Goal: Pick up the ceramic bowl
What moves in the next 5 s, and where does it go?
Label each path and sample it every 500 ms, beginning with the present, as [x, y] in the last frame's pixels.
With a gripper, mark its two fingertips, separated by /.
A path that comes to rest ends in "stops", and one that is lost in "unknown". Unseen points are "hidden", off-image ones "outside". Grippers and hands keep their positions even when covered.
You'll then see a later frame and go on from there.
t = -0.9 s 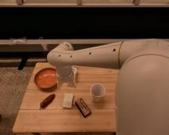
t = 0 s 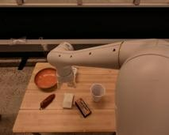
orange ceramic bowl: [47, 79] [47, 79] [47, 79] [47, 79] [47, 79] [47, 79] [47, 79] [47, 79] [47, 79] [45, 83] [43, 84]
robot's right gripper: [59, 89]/[75, 87] [59, 89]/[75, 87] [59, 89]/[75, 87] [59, 89]/[75, 87] [55, 85]/[71, 82] [48, 81]/[63, 78] [49, 80]/[63, 77] [50, 81]/[63, 79] [53, 82]/[63, 81] [56, 82]/[58, 82] [54, 81]/[55, 80]

